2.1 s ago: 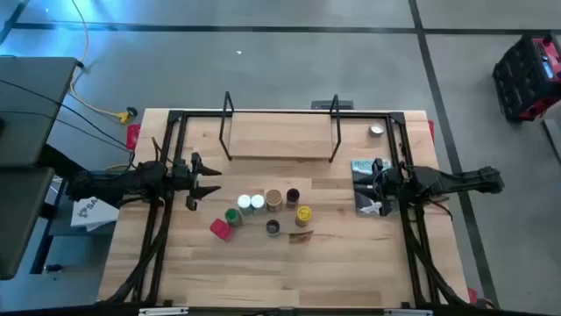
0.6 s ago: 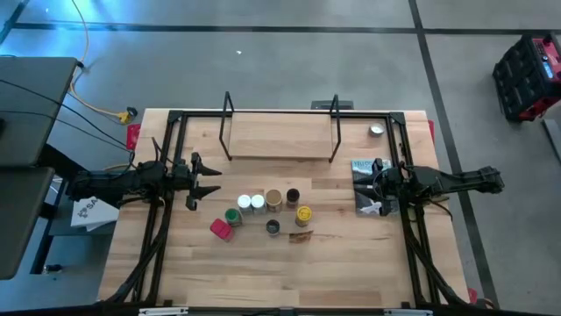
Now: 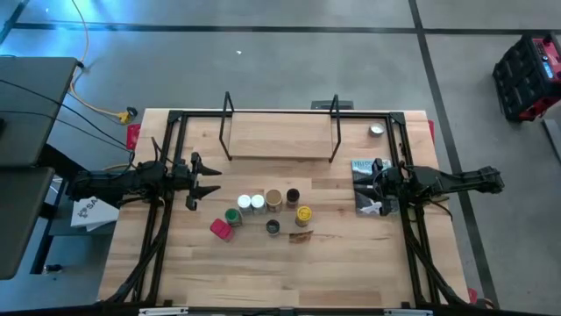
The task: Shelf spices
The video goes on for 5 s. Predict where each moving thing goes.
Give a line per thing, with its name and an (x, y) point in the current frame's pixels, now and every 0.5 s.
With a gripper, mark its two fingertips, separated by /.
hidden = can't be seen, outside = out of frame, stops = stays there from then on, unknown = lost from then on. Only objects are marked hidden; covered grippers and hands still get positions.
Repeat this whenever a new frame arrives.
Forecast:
white-capped spice jar: (245, 205) (245, 205) (245, 205) (245, 205) (245, 205) (245, 205) (245, 205) (245, 205) (246, 203) hidden (254, 123)
green-capped spice jar: (233, 218) (233, 218) (233, 218) (233, 218) (233, 218) (232, 218) (222, 215) stops
robot's left gripper: (222, 174)/(221, 187) (220, 171)/(218, 182) (207, 158)/(205, 171) (242, 170)/(243, 184) (249, 184)/(252, 197) (242, 189)/(245, 207) (245, 194)/(247, 211) (248, 194)/(249, 210) (247, 196)/(248, 208) (251, 169)/(252, 181) (255, 113)/(257, 125)

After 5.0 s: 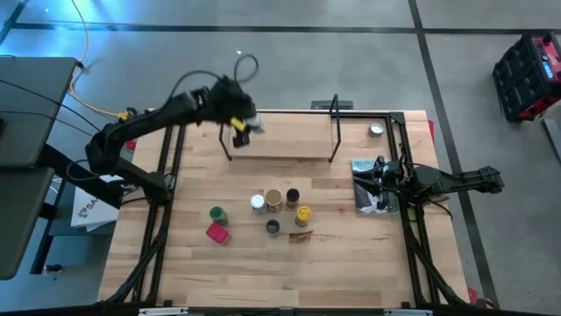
white-capped spice jar: (254, 123) (248, 112) (244, 109) (243, 109) (243, 111) (242, 112) (235, 111) stops
robot's left gripper: (255, 113)/(257, 125) (248, 107)/(249, 117) (243, 106)/(244, 116) (244, 105)/(245, 114) (243, 105)/(244, 114) (242, 107)/(242, 116) (235, 106)/(237, 117) (236, 102)/(237, 114) (238, 91)/(242, 104) (248, 146)/(251, 162) (222, 188)/(227, 203)

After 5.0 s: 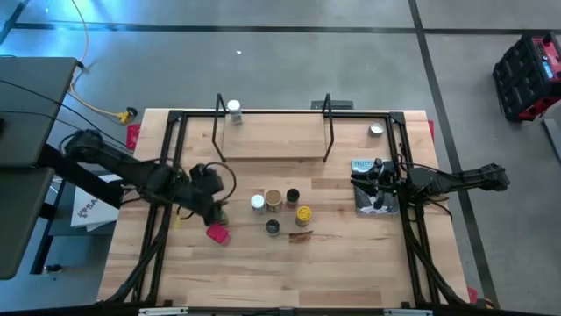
green-capped spice jar: (218, 215) (218, 215) (218, 215) (218, 215) (218, 215) hidden hidden (250, 174) (254, 145) (257, 116) (257, 111)
robot's left gripper: (222, 188)/(227, 203) (218, 203)/(223, 218) (215, 205)/(220, 219) (217, 203)/(222, 217) (214, 207)/(219, 221) (219, 207)/(222, 220) (222, 206)/(224, 217) (257, 158)/(258, 169) (269, 113)/(270, 123) (259, 106)/(260, 114) (258, 106)/(257, 115)

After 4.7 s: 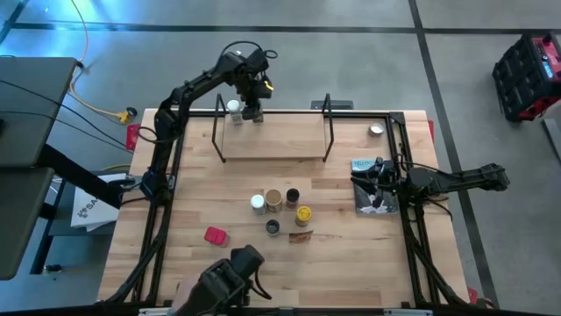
robot's left gripper: (258, 106)/(257, 115) (257, 105)/(257, 114) (254, 106)/(255, 114) (252, 107)/(254, 115) (251, 108)/(253, 117) (252, 102)/(254, 112) (257, 89)/(259, 101) (287, 121)/(288, 136) (292, 173)/(294, 189) (267, 179)/(274, 193) (253, 175)/(262, 189)
robot's right gripper: (350, 178)/(351, 174) (350, 178)/(351, 174) (350, 178)/(351, 174) (350, 178)/(351, 174) (350, 178)/(351, 174) (350, 178)/(351, 174) (350, 178)/(351, 174) (350, 178)/(351, 174) (350, 187)/(350, 183) (347, 184)/(347, 179) (313, 188)/(315, 174)

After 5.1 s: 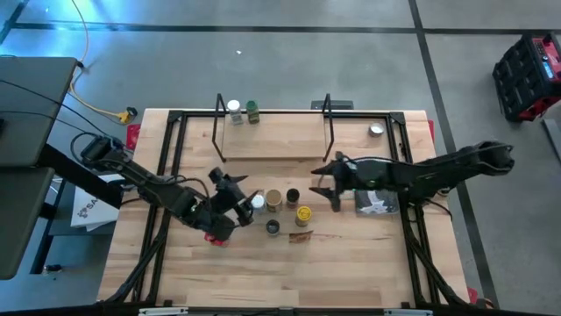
black-capped pink spice jar: (293, 198) (293, 198) (293, 198) (292, 197) (295, 183) (301, 111) (302, 111) (305, 112) (307, 112) (303, 106) (308, 105)
robot's left gripper: (248, 176)/(258, 190) (238, 180)/(248, 193) stops
robot's right gripper: (307, 189)/(309, 173) (287, 198)/(289, 182) (289, 202)/(291, 186) (290, 199)/(291, 189) (291, 182)/(294, 171) (300, 109)/(305, 100) (299, 107)/(304, 101) (303, 108)/(308, 102) (303, 109)/(309, 102) (300, 106)/(303, 97) (306, 104)/(307, 96)

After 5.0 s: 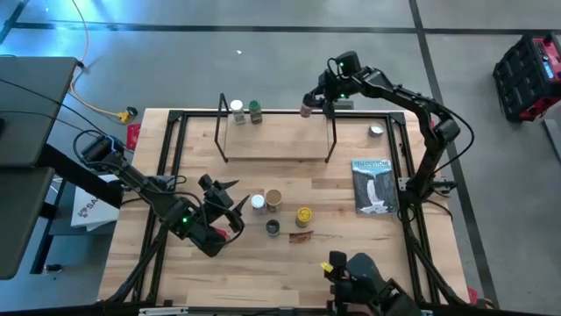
robot's right gripper: (306, 104)/(307, 96) (302, 103)/(301, 95) (302, 112)/(301, 104) (306, 109)/(306, 102) (308, 112)/(308, 103) (310, 112)/(311, 103) (310, 111)/(311, 101) (311, 114)/(312, 102) (317, 102)/(319, 89) (316, 127)/(315, 113) (305, 206)/(298, 190)

